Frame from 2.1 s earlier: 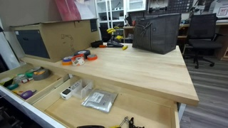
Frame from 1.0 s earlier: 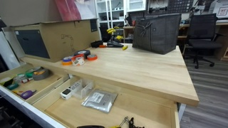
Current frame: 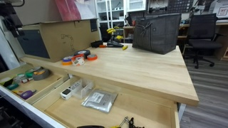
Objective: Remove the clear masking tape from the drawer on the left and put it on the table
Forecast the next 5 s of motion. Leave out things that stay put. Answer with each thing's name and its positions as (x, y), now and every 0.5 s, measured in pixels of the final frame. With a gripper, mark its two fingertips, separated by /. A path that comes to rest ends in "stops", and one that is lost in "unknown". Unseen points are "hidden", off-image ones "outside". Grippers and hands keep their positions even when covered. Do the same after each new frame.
gripper: (23, 35)/(17, 37) (23, 40)/(17, 42) (22, 46)/(15, 49) (23, 54)/(15, 57) (26, 57)/(15, 60) (26, 56)/(15, 59) (27, 62)/(17, 65) (22, 71)/(14, 74) (19, 76)/(11, 78) (17, 77)/(11, 77) (16, 79)/(14, 77)

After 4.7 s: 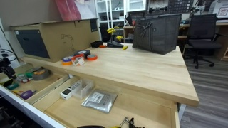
clear tape roll: (21, 78) (21, 78) (21, 78) (21, 78) (21, 78) (21, 78) (21, 78) (21, 78) (17, 75) (14, 73) (12, 72)
gripper: (16, 79)/(11, 78) (17, 78)/(15, 76) (16, 77)/(15, 75) (16, 78)/(15, 75) (20, 78)/(19, 76) (19, 81)/(19, 77) (20, 81)/(20, 80) (22, 80)/(22, 80) (19, 78)/(19, 78) (7, 77)/(7, 77) (9, 75)/(9, 75)

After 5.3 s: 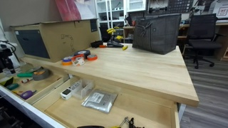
clear tape roll: (10, 71) (18, 67) (24, 63) (26, 60) (35, 55) (43, 52) (51, 49) (58, 46) (62, 43) (63, 41) (66, 41)
gripper: (14, 73)/(14, 72) (22, 69)/(22, 68) (22, 66)/(23, 66) (24, 64)/(24, 63) (34, 58)/(35, 57) (43, 55)/(43, 54) (52, 51)/(52, 50) (59, 48)/(59, 48) (61, 46)/(62, 45) stops

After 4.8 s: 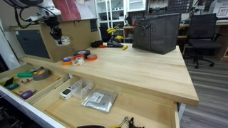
clear tape roll: (63, 41) (70, 41) (77, 41) (85, 44) (91, 51) (93, 55) (90, 60) stops
gripper: (61, 44)/(62, 43) (61, 44)/(62, 44) (73, 43)/(73, 42) (86, 47)/(86, 47) (90, 53)/(90, 53) (93, 58)/(93, 57) (90, 63)/(90, 62) (89, 56)/(90, 53) (79, 42)/(79, 39) (66, 44)/(63, 43) (60, 51)/(54, 51)

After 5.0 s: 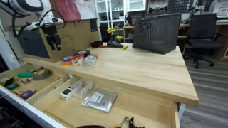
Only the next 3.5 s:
gripper: (60, 51)/(54, 51) (54, 55)/(46, 56) (45, 59)/(36, 59) (43, 59)/(35, 59) (42, 55)/(34, 54) (31, 46)/(23, 45) (17, 41)/(9, 40) (14, 28)/(6, 27)

